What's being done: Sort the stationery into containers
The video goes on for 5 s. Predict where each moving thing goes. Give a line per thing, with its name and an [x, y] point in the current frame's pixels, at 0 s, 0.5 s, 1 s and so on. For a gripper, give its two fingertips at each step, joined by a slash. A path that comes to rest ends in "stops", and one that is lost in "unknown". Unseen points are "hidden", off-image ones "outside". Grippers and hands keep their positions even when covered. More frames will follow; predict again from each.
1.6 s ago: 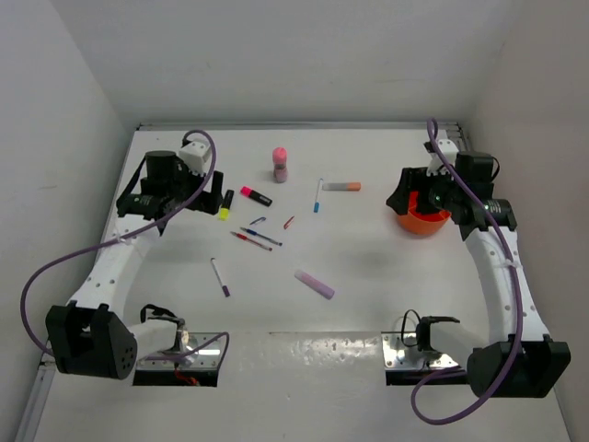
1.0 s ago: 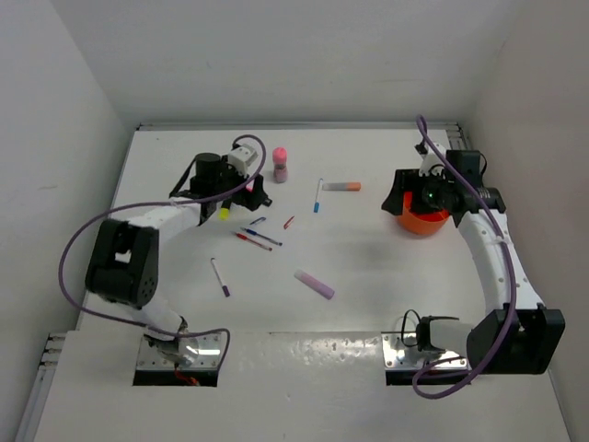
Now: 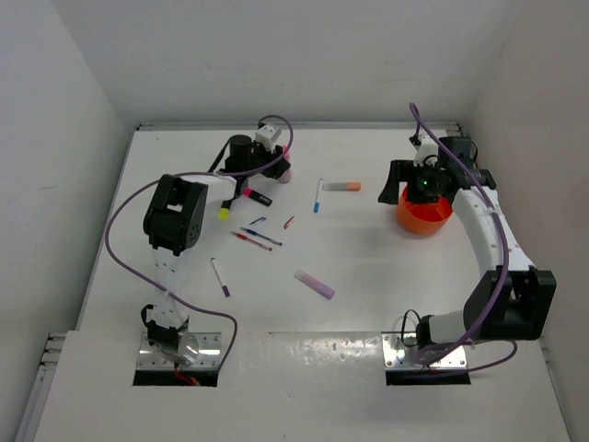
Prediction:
pink-capped clear bottle: [283, 164] [296, 187] [308, 211] [320, 234] [327, 240] [331, 243] [343, 237] [380, 209] [424, 184] [444, 174] [439, 180]
robot's left gripper: [280, 159]/[290, 164] [288, 168]/[296, 175] [310, 203]/[311, 215] [325, 227]/[322, 240] [333, 231]/[329, 243] [338, 236]/[333, 249] [336, 234]/[332, 246] [301, 198]/[305, 216] [268, 178]/[282, 196] [264, 181]/[280, 198] [263, 184]/[279, 201]
robot's right gripper: [380, 199]/[405, 198] [366, 188]/[386, 183] [342, 185]/[351, 174] [333, 214]/[337, 203] [332, 222]/[334, 213] [330, 223]/[331, 218] [330, 218]/[330, 218] [345, 207]/[345, 207] [435, 166]/[436, 166] [459, 156]/[460, 156] [452, 162]/[452, 161]

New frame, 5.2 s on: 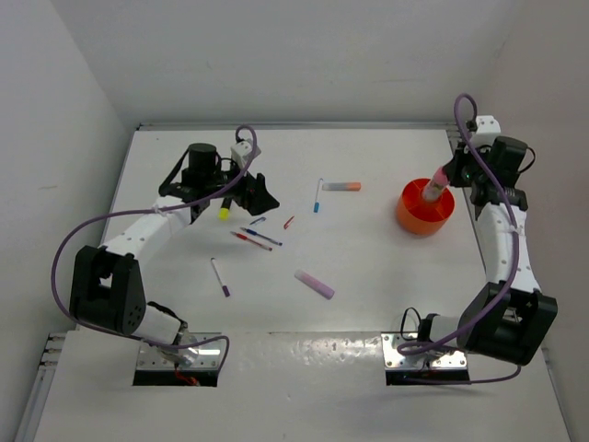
pink-capped clear bottle: [436, 184] [432, 194] [429, 199] [429, 200] [429, 200] hidden hidden hidden hidden hidden hidden
pastel purple highlighter: [315, 285] [315, 285] [315, 285] [315, 285] [316, 285] [315, 267] [319, 245] [325, 222] [327, 214] [327, 214] [337, 213]
robot's left gripper: [262, 186]/[278, 203] [259, 193]/[275, 210] [283, 222]/[289, 242] [315, 262]/[309, 283] [319, 268]/[312, 285] [313, 270]/[311, 278] [318, 206]/[321, 212] [322, 209]/[325, 216] [325, 212]/[329, 219] stops
robot's right gripper: [447, 167]/[447, 167] [441, 177]/[442, 177] [429, 175]/[445, 174] [425, 177]/[441, 176] [421, 189]/[436, 190] [405, 195]/[419, 195] [366, 201]/[376, 202] [340, 204]/[350, 210] [336, 205]/[343, 208] stops

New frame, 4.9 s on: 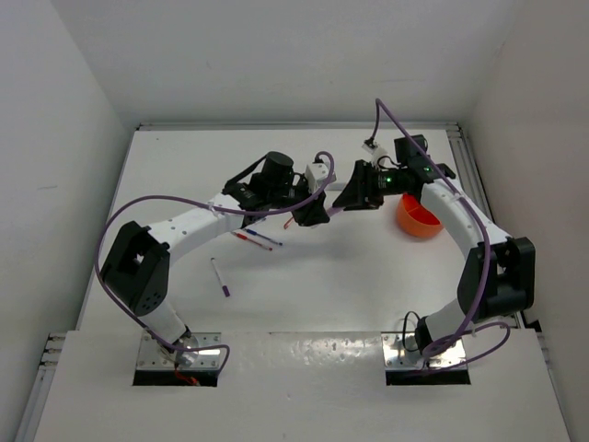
pastel purple highlighter: [328, 214] [377, 209] [426, 205] [455, 206] [462, 205] [460, 201] [455, 203] [450, 206] [446, 207] stops
orange-capped grey highlighter: [341, 186] [341, 186] [341, 186] [341, 186] [341, 186] [341, 186] [341, 186] [341, 186] [341, 193] [339, 213] [347, 203]
robot's left gripper: [326, 212]/[330, 219] [322, 202]/[335, 227] [292, 181]/[310, 203] [294, 181]/[311, 202] [294, 182]/[312, 203] [304, 174]/[319, 194] [324, 169]/[334, 187] [331, 173]/[340, 190] [339, 186]/[343, 196] [338, 210]/[340, 217] [338, 204]/[341, 211]
robot's right gripper: [334, 205]/[342, 207] [339, 206]/[342, 207] [432, 184]/[437, 184] [457, 204]/[462, 205] [466, 200]/[472, 201] [462, 194]/[467, 195] [447, 191]/[463, 193] [443, 179]/[459, 182] [440, 176]/[455, 179] [433, 171]/[448, 174] [400, 196]/[413, 200]

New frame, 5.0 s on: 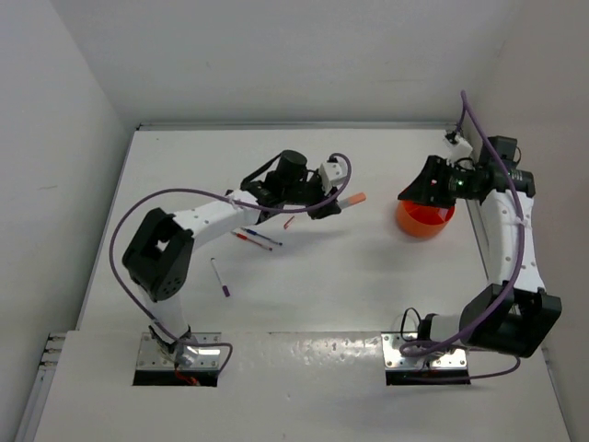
orange-capped grey highlighter: [347, 203] [360, 209] [360, 207] [361, 206] [413, 205] [452, 205] [457, 205] [452, 203] stops
robot's left gripper: [338, 203]/[341, 211] [349, 209]/[351, 217] [352, 205]/[354, 213] [351, 204]/[356, 216] [315, 175]/[332, 198] [316, 165]/[333, 188] [314, 167]/[330, 189] [311, 168]/[327, 188] [276, 174]/[297, 190] [218, 178]/[241, 186] [217, 193]/[232, 197]
robot's right gripper: [400, 196]/[412, 200] [374, 195]/[385, 202] [370, 200]/[380, 207] [370, 201]/[372, 203] [429, 177]/[434, 177] [465, 201]/[470, 200] [465, 194]/[470, 193] [458, 194]/[463, 194] [440, 190]/[460, 188] [404, 184]/[422, 181] [394, 198]/[411, 196]

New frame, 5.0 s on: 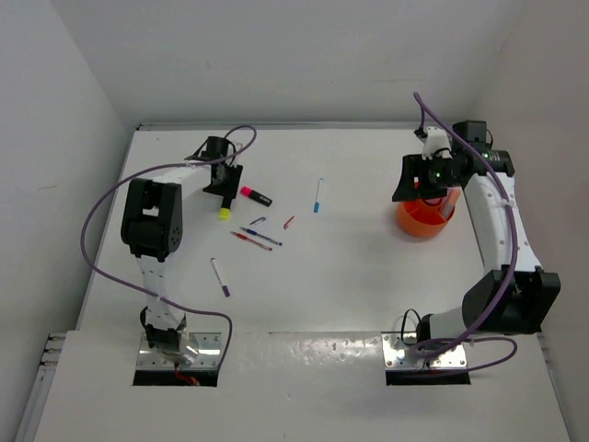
yellow-capped black highlighter: [226, 204] [225, 204] [224, 205] [228, 206] [246, 192] [271, 177] [290, 238] [292, 269] [297, 272] stops
robot's left gripper: [217, 193]/[232, 197] [221, 191]/[230, 192] [216, 197]/[232, 199] [225, 201]/[232, 202] [243, 166]/[248, 165] [273, 156]/[278, 167] [298, 242]/[294, 248] [298, 279]/[291, 281] [305, 279]/[298, 280] stops
robot's right gripper: [394, 198]/[411, 196] [388, 201]/[404, 198] [379, 203]/[396, 199] [377, 204]/[393, 200] [363, 195]/[377, 191] [341, 192]/[346, 203] [337, 203]/[344, 210] [328, 231]/[342, 231] [312, 238]/[326, 237] [293, 246]/[307, 240] [291, 253]/[298, 249]

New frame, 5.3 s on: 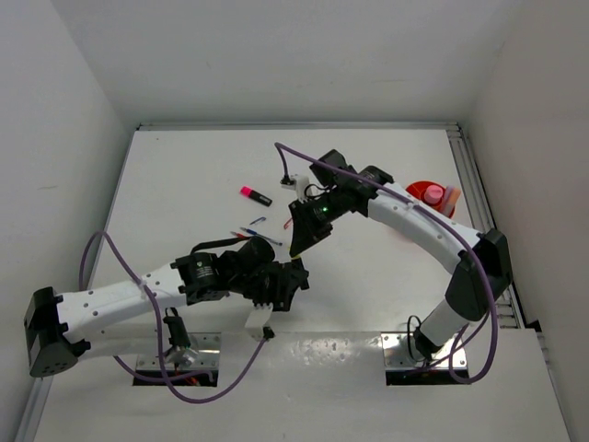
yellow-capped black highlighter: [300, 268] [325, 239] [418, 189] [437, 202] [440, 205] [432, 208] [433, 214] [431, 219] stops
pink-capped black highlighter: [256, 196] [256, 196] hidden hidden [256, 196] [256, 196] [256, 196] [256, 196] [256, 196] [255, 192] [248, 157]
robot's left gripper: [308, 274]/[296, 276] [317, 254]/[294, 272] [290, 182]/[307, 215] [267, 181]/[291, 196] [262, 180]/[287, 190] [254, 165]/[280, 179] [249, 162]/[273, 178] [263, 173]/[268, 187] [254, 194]/[257, 211] [263, 195]/[264, 201] [255, 133]/[260, 141]
robot's right gripper: [292, 253]/[294, 252] [322, 213]/[324, 213] [427, 174]/[430, 174] [447, 196]/[449, 197] [450, 196]/[452, 197] [440, 197]/[443, 199] [427, 197]/[447, 208] [433, 184]/[453, 193] [422, 192]/[439, 201] [417, 195]/[433, 203] [382, 188]/[391, 198]

